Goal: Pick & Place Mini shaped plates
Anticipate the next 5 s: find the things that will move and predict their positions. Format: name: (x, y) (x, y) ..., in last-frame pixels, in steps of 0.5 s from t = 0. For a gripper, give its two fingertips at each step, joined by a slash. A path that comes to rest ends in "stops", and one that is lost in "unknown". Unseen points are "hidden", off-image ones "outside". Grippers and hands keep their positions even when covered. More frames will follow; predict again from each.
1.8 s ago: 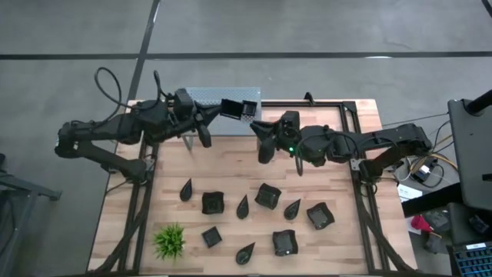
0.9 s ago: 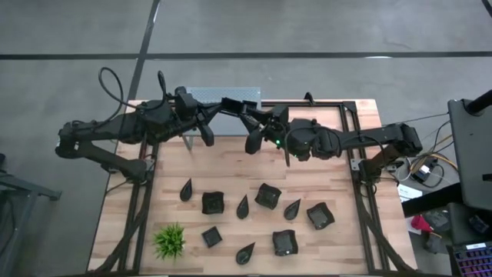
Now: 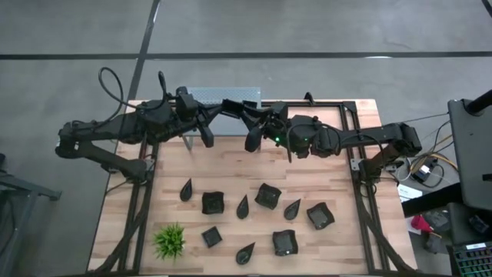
black square mini plate: (232, 109) (233, 109) (235, 106) (240, 102) (244, 98) (247, 99) (249, 104) (249, 104) (248, 103) (248, 105) (248, 108)
robot's left gripper: (223, 106)/(223, 106) (223, 107)/(223, 107) (224, 107)/(226, 111) (214, 97)/(220, 105) (208, 96)/(214, 105) stops
robot's right gripper: (239, 111)/(244, 108) (241, 110)/(242, 108) (242, 105)/(242, 105) (250, 99)/(250, 99) (255, 96)/(255, 96) (253, 105)/(253, 106) stops

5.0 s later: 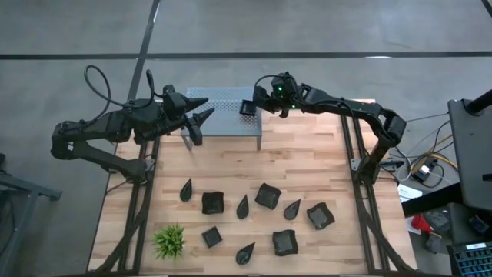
robot's left gripper: (208, 100)/(214, 108) (207, 102)/(213, 111) (205, 121)/(210, 130) (206, 132)/(210, 141) (207, 147)/(210, 155) (202, 168)/(205, 174) (184, 188)/(182, 197) (186, 196)/(185, 205) stops
robot's right gripper: (253, 104)/(256, 106) (250, 107)/(253, 108) (244, 122)/(247, 121) (241, 140)/(242, 139) (245, 166)/(246, 165) (246, 182)/(247, 180) (249, 186)/(249, 184) (253, 187)/(254, 186) (253, 187)/(254, 186) (252, 184)/(253, 183) (252, 182)/(253, 181)

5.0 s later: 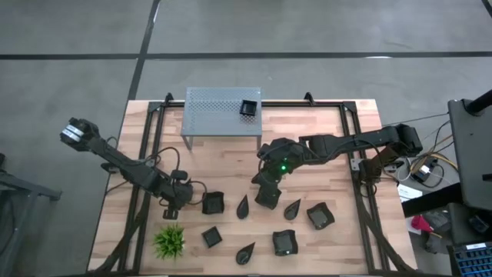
black teardrop mini plate: (187, 191) (188, 191) (189, 190) (192, 185) (198, 172) hidden hidden hidden hidden hidden hidden
robot's left gripper: (187, 197)/(185, 205) (186, 201)/(186, 202) (188, 202)/(188, 202) (189, 197)/(189, 197) (200, 178)/(200, 178) (209, 154)/(209, 154) (219, 135)/(219, 135) (223, 124)/(223, 124) (227, 121)/(227, 121) (226, 120)/(226, 120) (225, 116)/(226, 119)
robot's right gripper: (252, 182)/(253, 181) (251, 181)/(252, 180) (252, 181)/(252, 180) (251, 181)/(252, 180) (251, 182)/(252, 180) (245, 176)/(246, 174) (244, 172)/(245, 171) stops

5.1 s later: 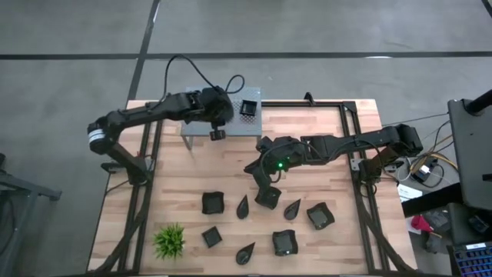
robot's left gripper: (225, 115)/(226, 118) (230, 135)/(230, 139) (232, 169)/(231, 173) (231, 197)/(230, 201) (236, 218)/(235, 222) (242, 224)/(241, 228) (243, 219)/(243, 223) (241, 218)/(241, 221) (241, 217)/(240, 221) stops
robot's right gripper: (244, 171)/(245, 169) (247, 177)/(248, 176) (256, 188)/(256, 186) (263, 184)/(264, 182) (266, 182)/(267, 179) stops

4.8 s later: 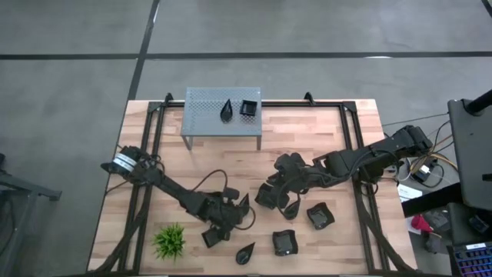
black teardrop mini plate: (244, 206) (242, 205) (240, 203) (237, 195) (228, 176) (222, 147) (221, 120) (222, 118) (222, 117) (220, 117) (221, 112)
robot's left gripper: (241, 214)/(241, 217) (241, 216)/(241, 216) (241, 215)/(241, 215) (236, 206)/(236, 206) (227, 188)/(227, 188) (221, 159)/(221, 159) (221, 132)/(221, 132) (226, 123)/(226, 123) (236, 130)/(236, 130) (219, 130)/(219, 130) (221, 123)/(221, 123)
robot's right gripper: (267, 182)/(268, 179) (267, 181)/(268, 179) (267, 181)/(268, 179) (267, 181)/(268, 179) (267, 178)/(268, 176) (264, 176)/(266, 173) (264, 172)/(266, 170) (264, 169)/(266, 167) stops

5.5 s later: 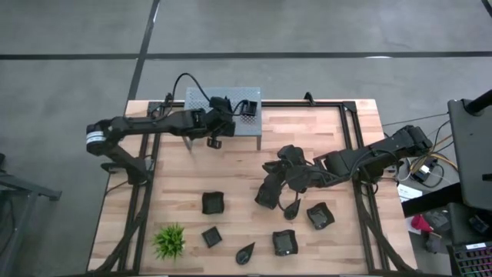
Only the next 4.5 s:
robot's left gripper: (226, 120)/(226, 120) (226, 120)/(226, 121) (228, 112)/(228, 117) (225, 109)/(226, 115) (228, 147)/(227, 152) (223, 178)/(220, 183) (197, 182)/(192, 187) (189, 178)/(183, 184) (195, 182)/(191, 187) (203, 185)/(201, 190)
robot's right gripper: (263, 166)/(264, 165) (263, 167)/(265, 165) (263, 167)/(265, 165) (262, 175)/(264, 173) (271, 206)/(272, 204) (277, 221)/(281, 218) (278, 228)/(283, 223) (283, 224)/(286, 219) stops

